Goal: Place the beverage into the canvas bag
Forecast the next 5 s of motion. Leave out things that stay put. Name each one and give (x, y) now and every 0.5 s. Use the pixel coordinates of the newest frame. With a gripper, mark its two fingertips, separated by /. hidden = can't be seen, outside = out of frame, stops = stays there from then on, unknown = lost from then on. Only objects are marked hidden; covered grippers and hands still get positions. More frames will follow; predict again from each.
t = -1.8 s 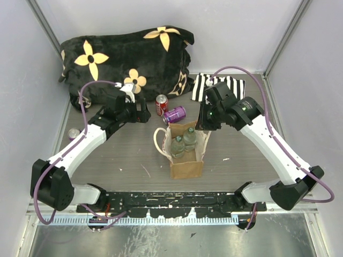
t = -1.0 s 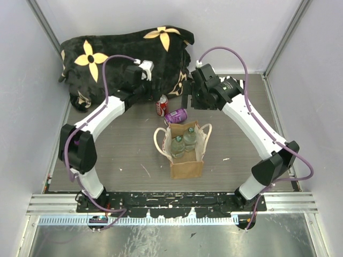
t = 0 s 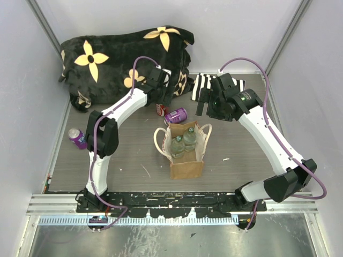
red cola can: (162, 105) (161, 106) (161, 105) (171, 107) (187, 129) (191, 141) (194, 146) (194, 151) stops
robot's left gripper: (151, 98)/(167, 103) (157, 101)/(166, 104) (154, 99)/(164, 104) (160, 92)/(170, 98) (179, 121)/(187, 131) (187, 131)/(195, 142) (189, 137)/(197, 147) (190, 140)/(198, 150) (191, 143)/(198, 153) (189, 140)/(200, 154) (185, 132)/(196, 147)
robot's right gripper: (198, 113)/(218, 117) (199, 115)/(219, 119) (199, 119)/(219, 123) (202, 118)/(222, 124) (205, 119)/(226, 124) (208, 119)/(229, 125) (212, 121)/(233, 128) (215, 125)/(237, 132) (216, 125)/(237, 132) (216, 124)/(237, 132) (213, 117)/(234, 125)

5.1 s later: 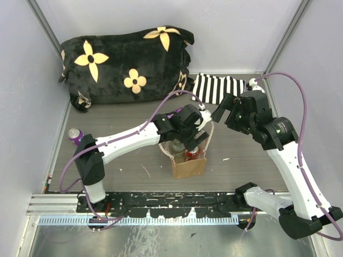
purple soda can: (78, 139) (78, 139) (78, 139) (78, 139) (78, 139) (98, 122) (134, 94) (170, 125) (179, 141) (182, 136) (185, 140)
robot's left gripper: (184, 130)/(195, 145) (154, 86)/(171, 95) (68, 107)/(88, 105) (67, 134)/(85, 133) (69, 136)/(83, 137) (71, 137)/(84, 138) (119, 88)/(132, 95) (166, 117)/(174, 130) (171, 131)/(177, 145) (170, 125)/(176, 139) (176, 127)/(182, 142)
robot's right gripper: (213, 115)/(233, 123) (212, 119)/(232, 127) (212, 128)/(232, 135) (212, 128)/(232, 136) (212, 130)/(232, 137) (212, 130)/(233, 137) (213, 131)/(234, 139) (215, 135)/(235, 142) (216, 138)/(236, 145) stops

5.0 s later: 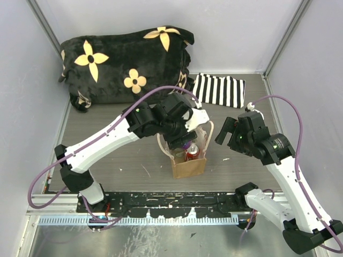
purple soda can: (185, 141) (182, 154) (181, 154) (181, 154) (180, 154) (179, 155) (181, 159) stops
robot's left gripper: (176, 129)/(182, 144) (174, 142)/(179, 156) (174, 147)/(178, 161) (173, 148)/(180, 159) (172, 147)/(181, 157) (172, 151)/(182, 159) (171, 155)/(182, 163) (171, 155)/(184, 165) (172, 152)/(186, 165) (174, 122)/(187, 137) (157, 101)/(169, 113)
robot's right gripper: (217, 139)/(236, 147) (217, 140)/(238, 148) (219, 142)/(239, 150) (220, 142)/(240, 151) (220, 143)/(240, 152) (222, 146)/(241, 155) (223, 149)/(242, 159) (223, 151)/(243, 161) (223, 152)/(242, 161) (219, 143)/(239, 152) (217, 139)/(237, 148)

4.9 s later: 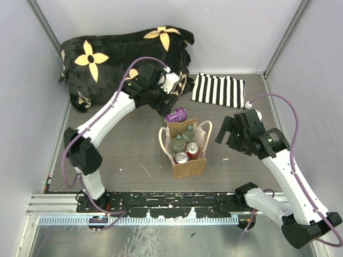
purple soda can: (175, 116) (175, 116) (177, 116) (173, 116) (154, 122) (139, 138) (139, 144) (139, 144) (139, 132) (153, 116) (184, 122)
robot's left gripper: (155, 100)/(168, 112) (163, 106)/(174, 117) (164, 113)/(174, 124) (164, 117)/(171, 125) (140, 112)/(148, 121) (132, 134)/(139, 143) (131, 136)/(143, 147) (133, 136)/(143, 145) (131, 138)/(140, 147) (139, 92)/(149, 101) (182, 118)/(188, 132)
robot's right gripper: (217, 139)/(237, 148) (217, 139)/(237, 147) (216, 140)/(236, 147) (216, 140)/(236, 148) (215, 142)/(235, 150) (216, 144)/(235, 152) (216, 144)/(235, 153) (216, 145)/(235, 153) (216, 146)/(236, 154) (216, 147)/(236, 156) (218, 149)/(237, 158)

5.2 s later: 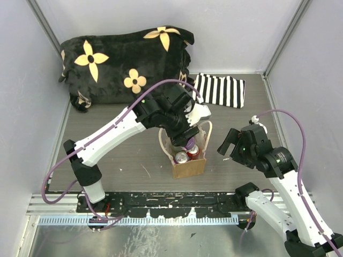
purple soda can: (187, 141) (192, 152) (195, 157) (196, 160) (195, 160) stops
robot's left gripper: (179, 130)/(185, 143) (187, 140)/(191, 154) (189, 146)/(193, 160) (191, 150)/(195, 165) (193, 153)/(196, 167) (194, 154)/(198, 167) (195, 153)/(199, 170) (195, 153)/(199, 169) (195, 151)/(200, 170) (195, 149)/(200, 168) (196, 146)/(202, 165)
robot's right gripper: (218, 150)/(237, 159) (220, 151)/(239, 161) (222, 153)/(241, 163) (222, 155)/(241, 165) stops

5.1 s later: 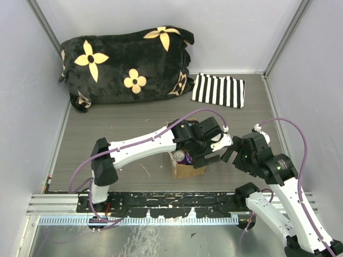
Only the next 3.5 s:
robot's left gripper: (196, 146)/(202, 165) (196, 147)/(201, 162) (197, 150)/(197, 151) (194, 157)/(194, 157) (197, 162)/(197, 162) (190, 144)/(197, 158) (168, 122)/(180, 136) unknown
robot's right gripper: (222, 157)/(241, 167) (222, 157)/(241, 167) (221, 157)/(240, 167) (221, 157)/(240, 166) (221, 157)/(240, 167) (221, 156)/(240, 166) (217, 149)/(235, 158) unknown

